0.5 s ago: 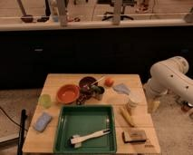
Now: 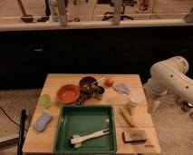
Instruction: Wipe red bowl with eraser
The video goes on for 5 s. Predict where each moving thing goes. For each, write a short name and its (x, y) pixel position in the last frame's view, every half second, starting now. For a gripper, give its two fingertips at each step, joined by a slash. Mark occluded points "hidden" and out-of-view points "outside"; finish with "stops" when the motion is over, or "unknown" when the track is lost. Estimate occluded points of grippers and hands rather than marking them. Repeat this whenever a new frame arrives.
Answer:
robot's right gripper: (151, 112)/(145, 91) (151, 112)/(145, 91) (151, 112)/(145, 91) (151, 112)/(145, 91) (150, 115)/(143, 93) (149, 116)/(140, 94) (149, 118)/(139, 96) (146, 122)/(134, 100) (144, 125)/(131, 103) (144, 129)/(129, 107) (139, 133)/(124, 112)

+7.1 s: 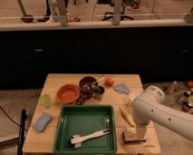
robot's right gripper: (140, 137)/(134, 113) (140, 141)/(134, 118) (140, 148)/(134, 123) (138, 150)/(132, 126) (136, 150)/(130, 126) (136, 151)/(129, 127) (136, 151)/(129, 127) (132, 152)/(125, 128) (130, 150)/(124, 129) (129, 152)/(122, 128) (131, 151)/(124, 127)

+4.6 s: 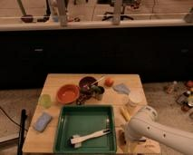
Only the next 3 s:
robot's right gripper: (129, 152)/(123, 128) (131, 151)/(125, 127) (133, 150)/(127, 126) (135, 149)/(129, 126) (137, 148)/(132, 127) (136, 141)/(134, 133) (136, 137)/(135, 135)

